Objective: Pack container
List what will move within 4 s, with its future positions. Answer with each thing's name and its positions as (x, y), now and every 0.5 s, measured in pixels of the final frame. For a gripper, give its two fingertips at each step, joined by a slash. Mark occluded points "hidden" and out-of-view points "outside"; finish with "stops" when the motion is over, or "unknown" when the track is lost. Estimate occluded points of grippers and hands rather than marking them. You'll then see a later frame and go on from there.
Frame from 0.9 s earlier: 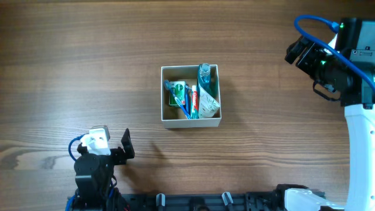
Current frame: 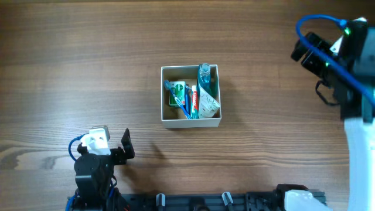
robot's right gripper: (301, 40)/(330, 59) (290, 86)/(324, 92) (284, 105)/(316, 111) (280, 111)/(310, 116) (277, 116)/(307, 121) stops

